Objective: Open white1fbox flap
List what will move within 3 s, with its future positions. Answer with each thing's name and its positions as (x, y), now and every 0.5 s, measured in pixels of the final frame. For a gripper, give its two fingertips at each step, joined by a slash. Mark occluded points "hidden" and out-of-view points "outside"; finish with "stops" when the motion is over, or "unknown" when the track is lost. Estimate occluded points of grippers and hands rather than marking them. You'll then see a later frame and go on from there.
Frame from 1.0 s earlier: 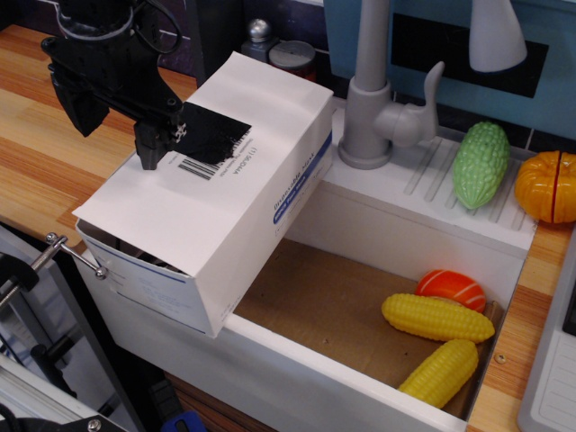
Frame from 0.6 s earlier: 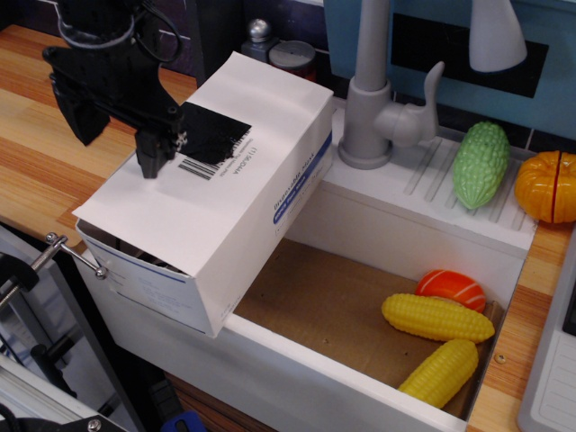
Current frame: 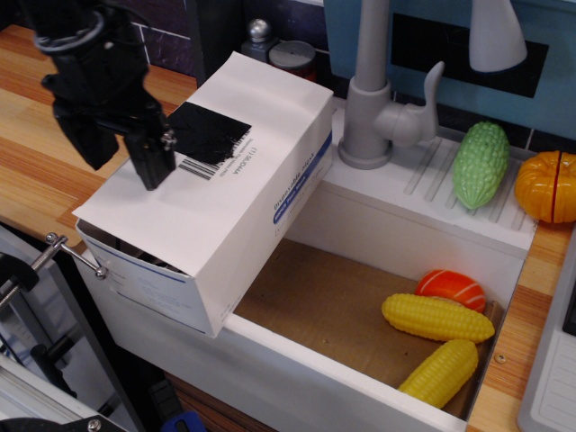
white box flap: (207, 158) (208, 160) (207, 158) (217, 146) (239, 131) (287, 155) (337, 185)
white cardboard box: (209, 189) (209, 189) (209, 189) (217, 191) (224, 192) stops
black robot gripper: (96, 169)/(151, 189) (105, 182)/(159, 197) (108, 185)/(167, 194) (119, 155)/(182, 168) (153, 124)/(225, 156) (276, 125)/(347, 168) (379, 165)/(467, 203)

